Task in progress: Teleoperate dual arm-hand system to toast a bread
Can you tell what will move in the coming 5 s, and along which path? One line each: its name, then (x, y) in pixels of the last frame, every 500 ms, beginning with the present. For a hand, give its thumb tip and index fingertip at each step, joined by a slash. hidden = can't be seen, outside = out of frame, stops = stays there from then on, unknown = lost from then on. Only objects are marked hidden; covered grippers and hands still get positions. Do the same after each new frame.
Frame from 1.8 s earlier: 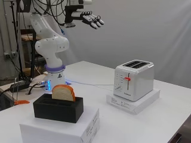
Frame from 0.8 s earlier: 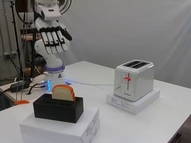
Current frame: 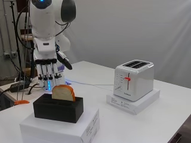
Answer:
slice of bread: (63, 96) (63, 96) (63, 96) (64, 95) (97, 50) (130, 39) (131, 50) (131, 55) (131, 57) (133, 63) (133, 63)
white five-fingered robot hand: (71, 69)/(58, 85) (75, 65)/(63, 83) (71, 77)/(62, 96) (64, 87)/(62, 94) (91, 41)/(95, 43) (121, 32)/(133, 33) (124, 43)/(137, 48) (124, 47)/(137, 54) (125, 46)/(139, 52) (132, 43)/(146, 48) (129, 52)/(141, 55)

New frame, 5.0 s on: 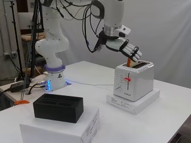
slice of bread: (133, 63) (133, 63) (133, 63) (133, 63) (133, 63) (133, 63) (133, 63) (133, 63) (133, 63) (133, 66) (133, 71)
red toaster lever: (127, 80) (127, 80) (127, 80) hidden hidden hidden (128, 80) hidden hidden hidden (127, 88)
white five-fingered robot hand: (129, 52)/(141, 55) (119, 66)/(124, 74) (124, 76)/(131, 83) (125, 80)/(134, 88) (124, 80)/(131, 87) (122, 80)/(129, 85) (121, 80)/(128, 85) (123, 82)/(132, 88) (126, 85)/(136, 91) (126, 89)/(136, 96) (125, 88)/(134, 94)

